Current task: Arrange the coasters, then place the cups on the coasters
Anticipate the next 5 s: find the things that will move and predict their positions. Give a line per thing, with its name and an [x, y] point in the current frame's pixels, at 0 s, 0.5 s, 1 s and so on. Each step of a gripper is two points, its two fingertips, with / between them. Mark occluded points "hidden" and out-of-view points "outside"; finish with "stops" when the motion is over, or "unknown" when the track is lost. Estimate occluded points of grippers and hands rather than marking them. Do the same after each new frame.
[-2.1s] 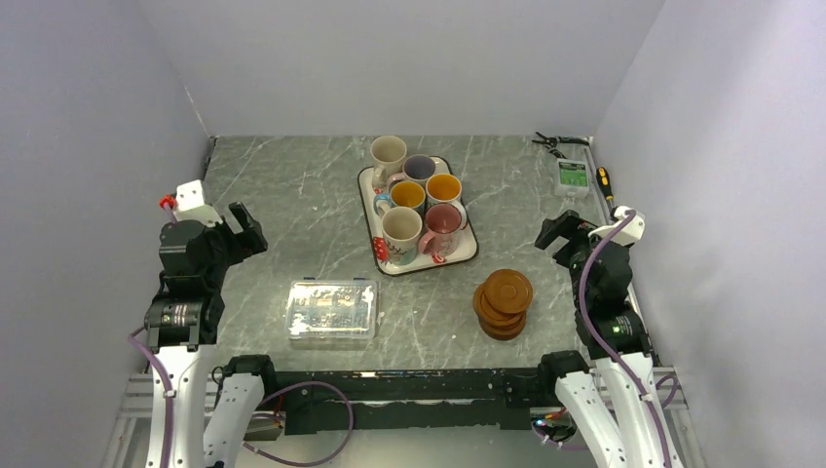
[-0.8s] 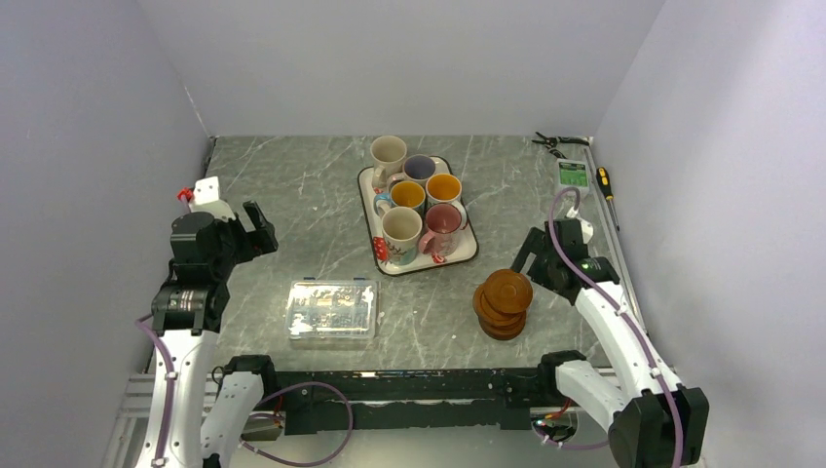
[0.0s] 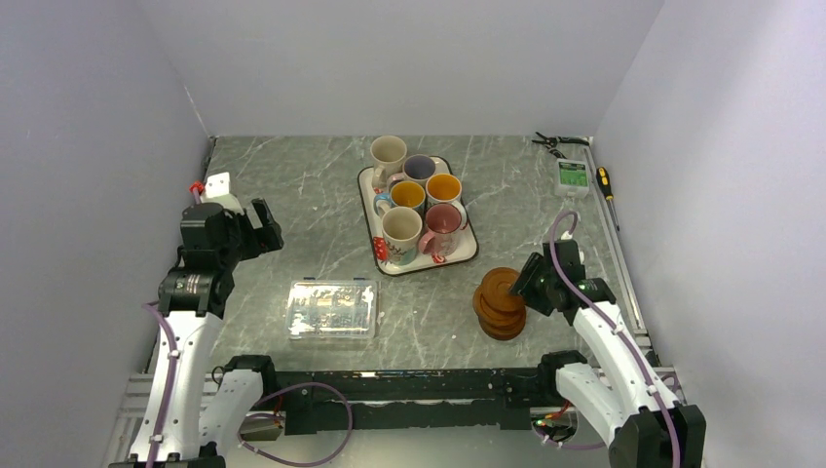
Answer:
brown wooden coaster: [503, 288] [502, 284] [505, 278] [472, 283] [432, 297] [412, 308] [396, 310] [364, 306] stops
clear plastic parts box: [332, 312] [332, 312] [332, 312] [332, 312] [332, 312] [332, 312] [326, 312] [295, 313] stops
robot's right gripper: [510, 289]/[526, 300] [514, 287]/[525, 295] [517, 281]/[528, 288] [480, 283]/[492, 286] [441, 294]/[453, 294] [420, 308]/[432, 306] [404, 305]/[416, 304] [370, 303]/[381, 302] [372, 301]/[384, 300] [377, 303]/[401, 301] [414, 291]/[442, 289]

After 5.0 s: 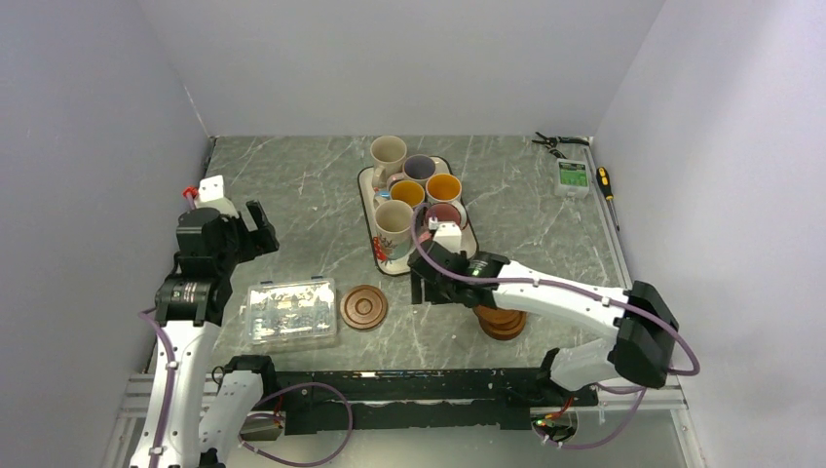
brown wooden coaster: [498, 299] [498, 299] [498, 299] [498, 299] [498, 299] [498, 299] [498, 299] [498, 299] [495, 300] [471, 304] [445, 309]
brown wooden coaster: [494, 303] [494, 303] [494, 303] [494, 303] [494, 303] [494, 303] [494, 303] [494, 303] [493, 304] [480, 306] [464, 309]
brown wooden coaster: [501, 309] [501, 309] [501, 309] [501, 309] [501, 309] [501, 309] [501, 309] [501, 309] [498, 310] [492, 313] [485, 317]
robot's right gripper: [417, 291]/[446, 289] [479, 294]/[509, 297] [473, 297]/[500, 298] [469, 301]/[493, 301] [473, 300]/[487, 300] [470, 301]/[482, 300] [447, 303]/[450, 302] [468, 299]/[496, 300] [459, 302]/[486, 302] [440, 306]/[465, 303] [420, 301]/[445, 297]

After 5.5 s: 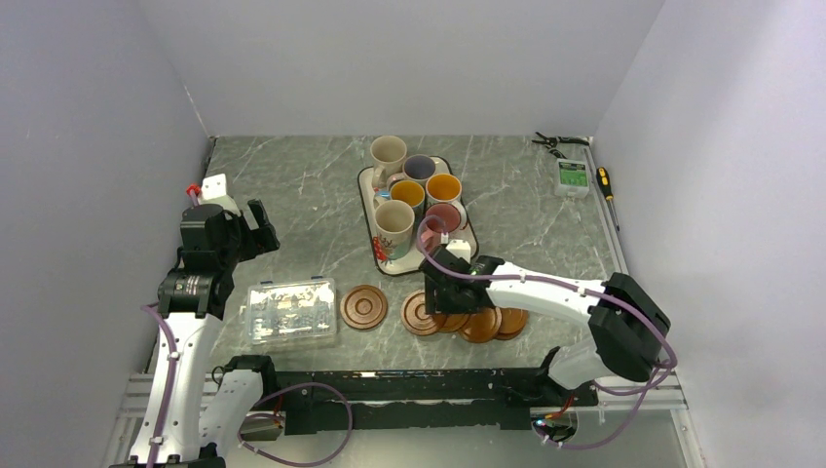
brown wooden coaster: [422, 313] [415, 313] [404, 313] [404, 314] [403, 310] [402, 302] [402, 300] [402, 299] [403, 299] [405, 298] [416, 295]
brown wooden coaster: [450, 312] [446, 311] [436, 309] [435, 309] [434, 308] [434, 308] [434, 308] [434, 308] [434, 307] [440, 304] [455, 294]
robot's right gripper: [431, 308]/[455, 308] [423, 309]/[442, 309] [408, 307]/[428, 306] [398, 326]/[429, 316] [397, 337]/[429, 322] [392, 328]/[421, 315] [390, 315]/[425, 300] [425, 297]/[460, 291] [432, 299]/[462, 292] [441, 296]/[468, 291] [464, 286]/[490, 286]

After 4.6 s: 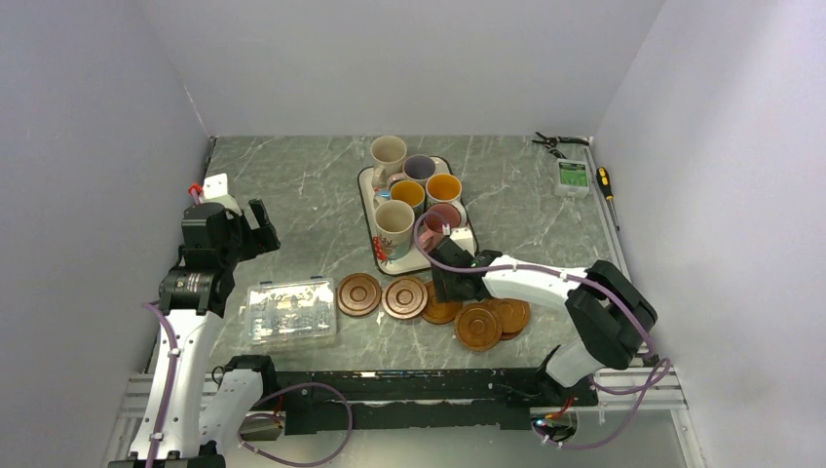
brown wooden coaster: [441, 303] [461, 291] [462, 291] [462, 291] [462, 291] [460, 291] [460, 291] [459, 291] [453, 291] [447, 292] [444, 293]
robot's right gripper: [445, 293]/[473, 289] [468, 285]/[494, 286] [460, 278]/[487, 279] [434, 288]/[457, 288] [419, 291]/[440, 288] [406, 296]/[428, 292] [424, 289]/[454, 289] [431, 291]/[460, 291] [419, 294]/[447, 291] [409, 297]/[437, 293] [412, 293]/[445, 287]

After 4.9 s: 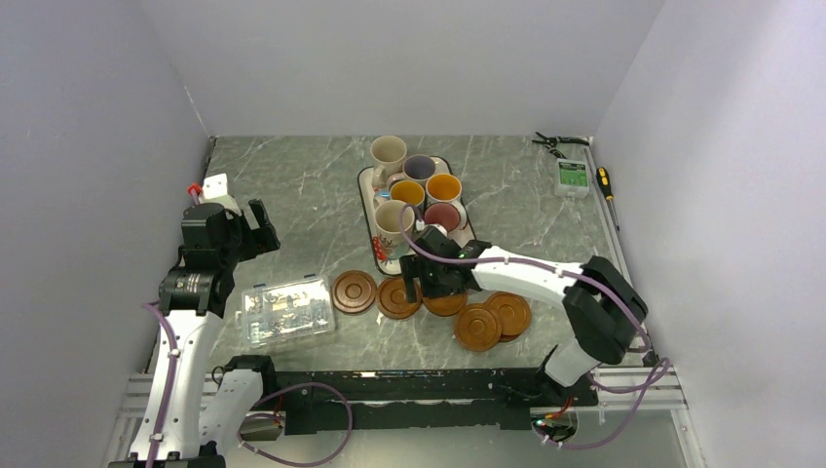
brown wooden coaster: [478, 327] [478, 327] [478, 327] [480, 320] [485, 308] [496, 291] [490, 277] stops
robot's right gripper: [409, 298]/[440, 292] [455, 303]/[493, 301] [478, 325]/[515, 326] [482, 314]/[506, 317] [495, 306]/[509, 309] [507, 290]/[521, 295] [501, 278]/[514, 282] [497, 273]/[510, 277] [491, 260]/[523, 271] [497, 276]/[530, 294] [493, 288]/[522, 307]

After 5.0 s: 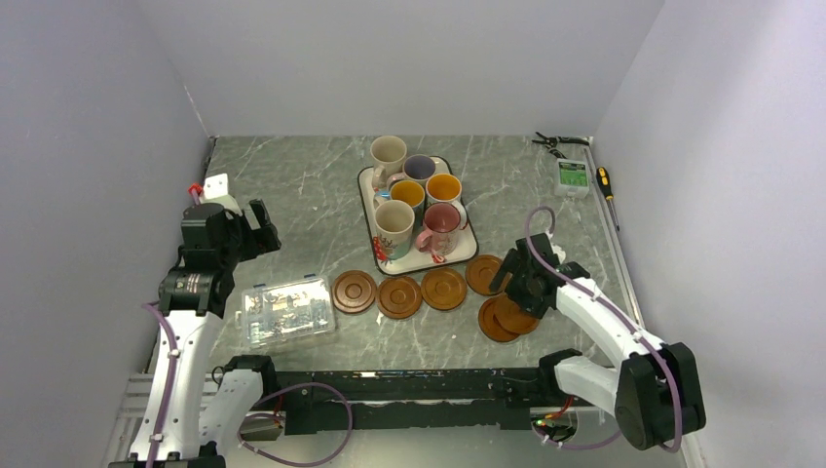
brown wooden coaster: [516, 312] [529, 295] [537, 274] [536, 268] [536, 266] [529, 259] [517, 252] [515, 251] [510, 246] stops
brown wooden coaster: [501, 319] [511, 313] [521, 305] stops
robot's right gripper: [493, 289]/[522, 307] [509, 268]/[533, 289] [519, 248]/[541, 269] [512, 241]/[533, 259] [507, 243]/[531, 258] [492, 236]/[515, 250] [510, 236]/[535, 254] [513, 248]/[535, 266] [510, 242]/[533, 260] [506, 268]/[531, 287] [499, 276]/[522, 297]

